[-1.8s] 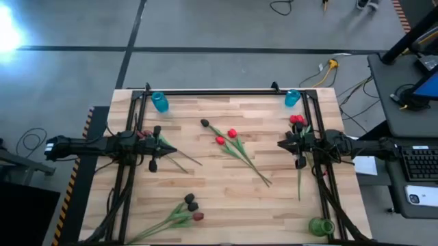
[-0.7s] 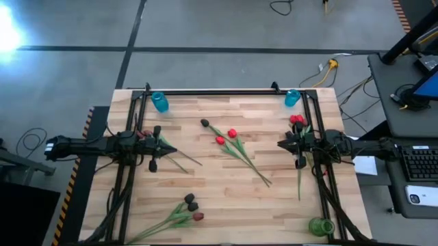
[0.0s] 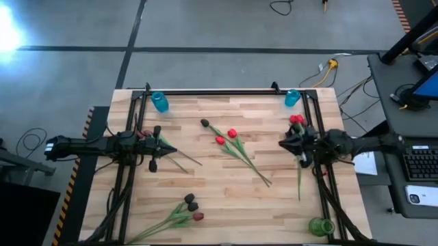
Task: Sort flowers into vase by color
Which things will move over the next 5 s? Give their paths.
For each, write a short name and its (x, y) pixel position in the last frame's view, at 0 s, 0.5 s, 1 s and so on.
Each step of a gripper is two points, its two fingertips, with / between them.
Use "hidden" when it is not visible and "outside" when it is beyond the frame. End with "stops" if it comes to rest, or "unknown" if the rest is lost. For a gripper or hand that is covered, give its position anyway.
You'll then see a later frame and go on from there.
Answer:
red tulip: (244, 152) (244, 152) (244, 152) (244, 152) (244, 152) (244, 151) (252, 120) (284, 76) (291, 72) (298, 69) (297, 78)
blue glass vase: (292, 98) (292, 98) (292, 98) (292, 98) (292, 98) (292, 98) (292, 98) (292, 98) (292, 98) (292, 98) (298, 106)
robot's right gripper: (273, 147)/(273, 146) (244, 153)/(245, 150) (231, 139)/(236, 131) (231, 137)/(236, 130) (233, 139)/(238, 135) (235, 139)/(237, 138) (245, 110)/(245, 110) (281, 57)/(281, 57) (299, 45)/(299, 45) (299, 53)/(299, 53) (296, 63)/(296, 63)

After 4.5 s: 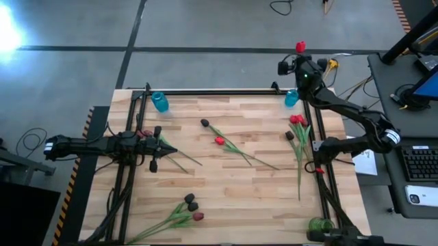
red tulip: (298, 69) (297, 78) (299, 77) (301, 78) (299, 84) (299, 87) (305, 87) (303, 87) (300, 87) stops
blue glass vase: (292, 98) (298, 106) stops
robot's right gripper: (299, 53)/(299, 53) (296, 63)/(296, 63) (299, 60)/(300, 60) (300, 63)/(300, 63) (297, 71)/(297, 71) (294, 74)/(299, 73) (304, 76)/(312, 74) (306, 83)/(315, 81) (307, 111)/(318, 108) (292, 134)/(300, 132) (297, 132)/(305, 130)

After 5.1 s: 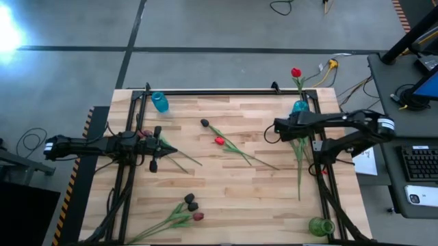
red tulip: (302, 139) (298, 141) (285, 145) (284, 145) (283, 144) (281, 136) (291, 118) (308, 99) (327, 87) (328, 80) (321, 79)
red tulip: (301, 139) (298, 143) (291, 146) stops
dark purple tulip: (306, 142) (302, 145) (297, 148) stops
black tulip: (298, 159) (296, 161) (285, 166) stops
robot's right gripper: (298, 132)/(305, 130) (292, 139)/(298, 137) (276, 138)/(281, 136) (276, 137)/(280, 134) (274, 142)/(278, 139) (272, 133)/(272, 133) (282, 105)/(283, 105) (310, 84)/(311, 84) (329, 72)/(330, 72) (327, 66)/(327, 66) (320, 65)/(321, 65)

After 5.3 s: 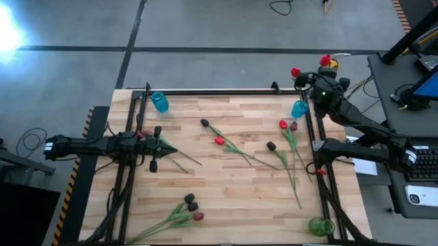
red tulip: (316, 79) (312, 85) (309, 89) (309, 90) (310, 90) (312, 87) stops
robot's right gripper: (320, 67)/(320, 67) (316, 76)/(316, 76) (311, 80)/(311, 80) (311, 81)/(312, 81) (312, 79)/(315, 79) (310, 79)/(315, 79) (308, 82)/(313, 81) (292, 106)/(296, 104) (279, 135)/(283, 133) (285, 139)/(290, 138) (285, 143)/(290, 141)

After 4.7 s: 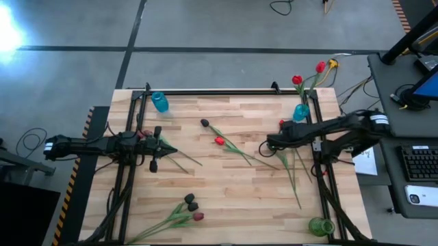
red tulip: (291, 146) (289, 150) (281, 163) (281, 163) (281, 163) (270, 145) (247, 150) (250, 150) (254, 150) (253, 151) (271, 133)
dark purple tulip: (297, 148) (296, 150) (293, 161) (293, 161) (292, 161) (276, 145) (255, 148) (256, 151) (257, 155) (246, 158) (246, 160)
robot's right gripper: (286, 139)/(291, 138) (280, 150)/(284, 149) (295, 155)/(300, 153) (291, 163)/(295, 160) (292, 162)/(292, 161) (281, 144)/(281, 144) (260, 141)/(260, 141) (247, 146)/(247, 146) (256, 159)/(256, 159) (257, 161)/(257, 161) (261, 139)/(261, 139)

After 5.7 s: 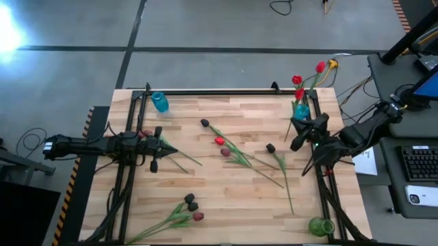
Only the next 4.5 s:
red tulip: (295, 109) (318, 93) (329, 87) (327, 84) (322, 84) (323, 84) (320, 84) (314, 85) (310, 89) (306, 94)
robot's right gripper: (291, 118)/(291, 118) (311, 101)/(311, 101) (314, 97)/(314, 97) (317, 92)/(317, 92) (317, 91)/(317, 91) (317, 90)/(318, 90) (316, 90)/(316, 90) (312, 92)/(312, 92) (308, 96)/(308, 96) (304, 97)/(308, 98)

